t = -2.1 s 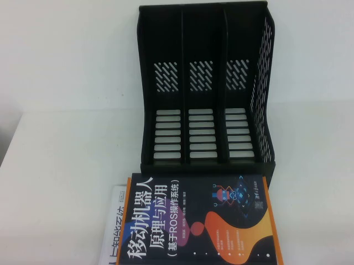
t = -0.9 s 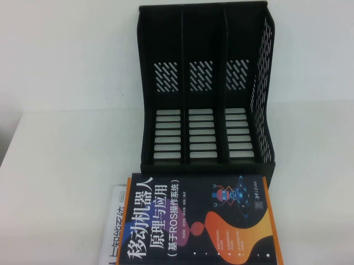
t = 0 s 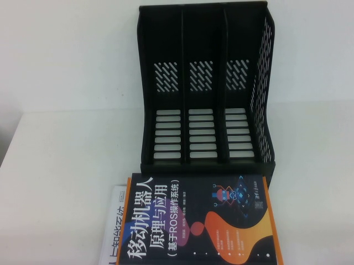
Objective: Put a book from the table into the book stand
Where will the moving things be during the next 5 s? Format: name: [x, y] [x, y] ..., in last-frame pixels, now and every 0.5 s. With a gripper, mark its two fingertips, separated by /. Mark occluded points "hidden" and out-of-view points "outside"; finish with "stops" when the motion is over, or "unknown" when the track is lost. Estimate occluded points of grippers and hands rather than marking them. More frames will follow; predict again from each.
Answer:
robot's left gripper: outside outside outside outside outside outside outside outside outside [20, 216]/[20, 216] [72, 213]/[72, 213]
robot's right gripper: outside outside outside outside outside outside outside outside outside [352, 211]/[352, 211] [297, 237]/[297, 237]

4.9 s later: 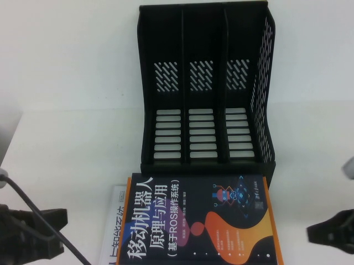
dark book with orange and purple cover art: [197, 219] [196, 219] [186, 219] [171, 218] [161, 218] [151, 218] [148, 218] stops
robot's left gripper: [67, 213]/[67, 213] [71, 216]/[71, 216] [63, 203]/[63, 203] [68, 207]/[68, 207] [79, 198]/[79, 198] [61, 173]/[81, 165] [61, 207]/[81, 193] [67, 227]/[80, 210] [87, 232]/[96, 214] [104, 235]/[112, 218] [108, 226]/[110, 220]
robot's right gripper: [310, 235]/[310, 235] [276, 229]/[276, 229] [260, 225]/[260, 225] [244, 221]/[244, 221] [235, 221]/[235, 221] [221, 217]/[221, 217] [221, 217]/[221, 217] [221, 218]/[221, 218] [221, 218]/[221, 218] [219, 216]/[219, 216] [218, 215]/[218, 215]

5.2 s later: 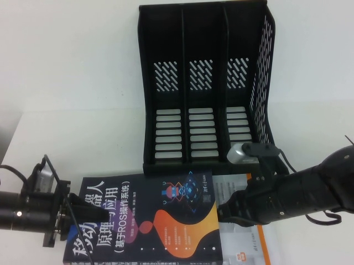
dark book with orange and purple cover art: [145, 218] [119, 184] [88, 92] [118, 56] [133, 67] [138, 71] [141, 74] [146, 79] [152, 86] [158, 93] [158, 94]
robot's left gripper: [107, 224]/[109, 218] [84, 184]/[87, 181] [38, 46]/[42, 42] [91, 6]/[98, 4] [115, 33]/[122, 31] [115, 34]/[121, 32] [123, 44]/[129, 42] [119, 35]/[125, 32] [137, 39]/[143, 38] [147, 58]/[163, 55] [126, 18]/[132, 17]
robot's right gripper: [219, 216]/[219, 216] [224, 206]/[224, 206] [242, 196]/[242, 195] [333, 188]/[333, 188] outside outside outside outside outside outside outside

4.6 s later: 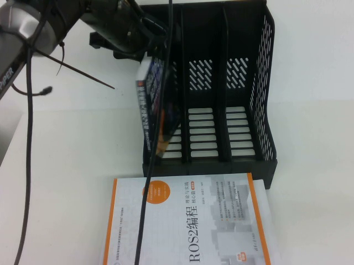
robot's left gripper: [145, 56]/[162, 53] [121, 2]/[123, 2] outside [141, 96]/[141, 96] [162, 132]/[162, 132] [39, 65]/[39, 65] outside outside outside outside outside

